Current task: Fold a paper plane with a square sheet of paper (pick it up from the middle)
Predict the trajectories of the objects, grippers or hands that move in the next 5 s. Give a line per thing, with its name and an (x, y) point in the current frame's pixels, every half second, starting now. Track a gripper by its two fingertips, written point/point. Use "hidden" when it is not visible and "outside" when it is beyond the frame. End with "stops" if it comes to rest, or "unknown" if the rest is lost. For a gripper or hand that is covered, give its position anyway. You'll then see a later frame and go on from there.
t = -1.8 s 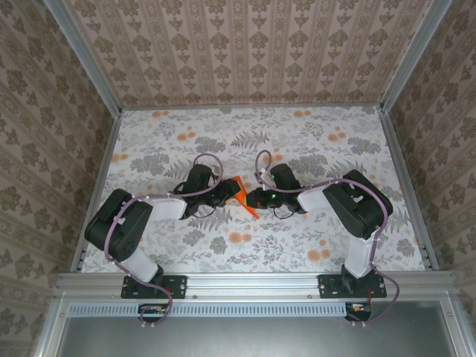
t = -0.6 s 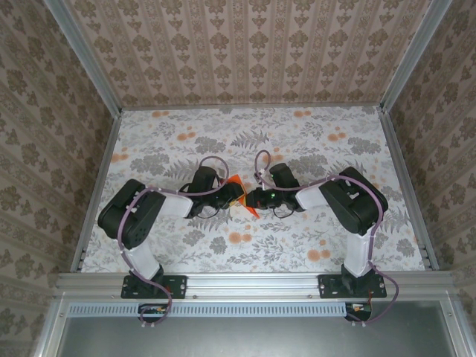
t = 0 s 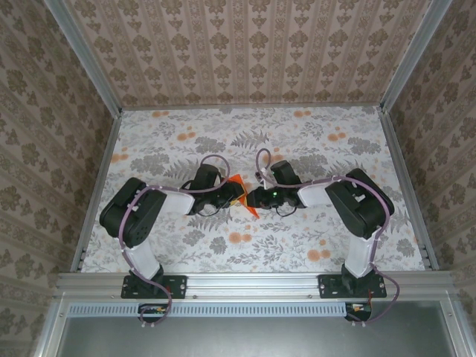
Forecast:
robot's right gripper: (245, 203)/(248, 204) (248, 206)/(251, 207) (249, 209)/(251, 209) stops

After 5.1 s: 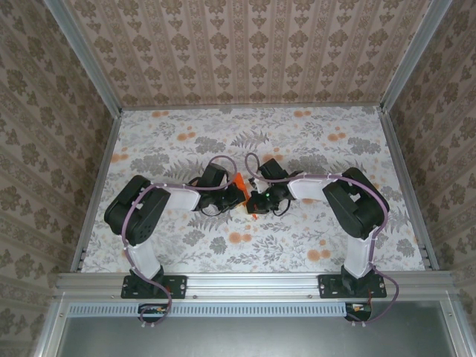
robot's left gripper: (243, 201)/(244, 200) (243, 201)/(244, 201) (244, 201)/(244, 201) (245, 200)/(245, 200) (243, 196)/(246, 195) (240, 187)/(243, 186) (239, 190)/(242, 188) (231, 182)/(234, 181) (226, 178)/(229, 177) (218, 170)/(222, 168) (226, 188)/(241, 183)
robot's right gripper: (248, 212)/(248, 212) (249, 215)/(249, 215) (259, 225)/(259, 225) (250, 211)/(250, 211) (251, 211)/(251, 211) (251, 212)/(251, 212) (251, 212)/(251, 212) (251, 213)/(251, 213) (252, 213)/(252, 213) (253, 215)/(254, 215) (254, 194)/(267, 195)

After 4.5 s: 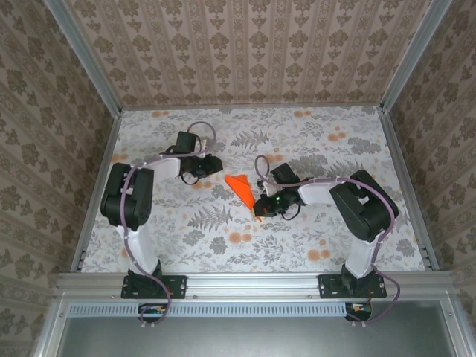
robot's left gripper: (218, 170)/(222, 168) (226, 187)/(241, 183) (236, 190)/(257, 183) (235, 195)/(243, 192) (233, 200)/(234, 199) (231, 199)/(231, 199) stops
robot's right gripper: (253, 215)/(253, 215) (253, 195)/(266, 195) (279, 185)/(301, 188) (280, 186)/(302, 190) (276, 191)/(295, 195) (246, 201)/(258, 198) (241, 206)/(255, 203) (241, 209)/(257, 206) (238, 213)/(249, 210) (237, 214)/(249, 209) (238, 208)/(248, 204)

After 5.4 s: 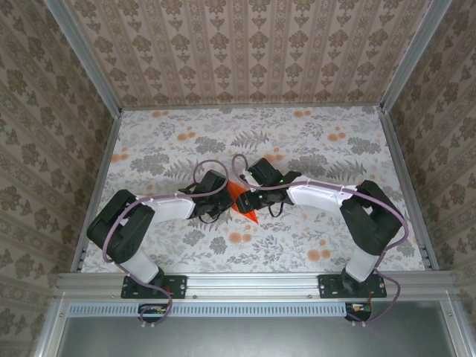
orange paper plane: (240, 199) (240, 199) (240, 199) (245, 188) (253, 180) (261, 173) (267, 167) stops
robot's left gripper: (229, 203)/(229, 203) (230, 203)/(230, 203) (230, 203)/(230, 203) (214, 200)/(225, 191) (199, 205)/(219, 192) (192, 195)/(214, 183) (158, 173)/(183, 163) (132, 185)/(159, 178) (132, 179)/(158, 175) (143, 171)/(169, 170) (143, 170)/(169, 169)
robot's right gripper: (240, 206)/(252, 201) (242, 209)/(251, 205) (243, 209)/(250, 206) (252, 195)/(253, 194) (267, 171)/(268, 171) (267, 177)/(271, 176) (278, 146)/(303, 150) (342, 167)/(368, 177) (332, 161)/(358, 167) (322, 163)/(347, 165) (321, 162)/(347, 165)

